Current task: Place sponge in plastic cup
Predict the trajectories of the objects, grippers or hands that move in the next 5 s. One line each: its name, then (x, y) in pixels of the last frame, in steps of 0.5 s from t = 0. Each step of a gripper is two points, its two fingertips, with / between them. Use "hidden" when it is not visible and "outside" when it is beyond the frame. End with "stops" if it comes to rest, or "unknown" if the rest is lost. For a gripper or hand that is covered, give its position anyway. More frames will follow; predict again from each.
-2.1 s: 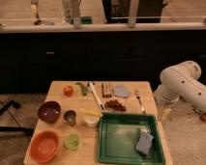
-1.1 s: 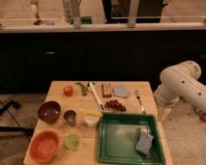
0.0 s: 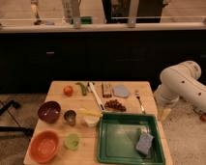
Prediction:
robot's right gripper: (160, 120)/(154, 97) (160, 120)/(153, 97) (158, 127)/(143, 103) (153, 133)/(134, 113) (154, 134)/(135, 113) (152, 140)/(134, 119) (151, 145)/(133, 124) (152, 148)/(133, 128) (152, 149)/(133, 129) (150, 150)/(133, 129) (150, 150)/(133, 130)

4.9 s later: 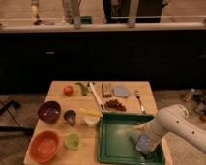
blue sponge: (145, 143) (145, 143) (145, 143) (144, 143) (142, 143) (137, 141) (128, 139) (118, 137) (112, 137) (109, 137) (98, 138)
robot's right gripper: (150, 150)/(133, 130) (151, 151)/(133, 132) (152, 153)/(133, 134) (150, 153)/(135, 138) (143, 147)/(140, 143) (136, 143)/(135, 142) (131, 140)/(130, 139) (119, 138)/(118, 137) (109, 139)/(107, 138) (109, 139)/(107, 138) (104, 139)/(103, 138)

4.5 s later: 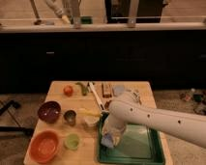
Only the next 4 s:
blue sponge: (109, 137) (98, 138) (88, 138) (79, 139) (74, 139) (71, 139) stops
robot's right gripper: (109, 139)/(107, 138) (104, 139)/(103, 138) (88, 141)/(86, 140) (76, 141)/(74, 140) (70, 140)/(69, 140) (69, 141)/(68, 141) (73, 142)/(66, 141) (80, 143)/(58, 140) (82, 143)/(56, 139)

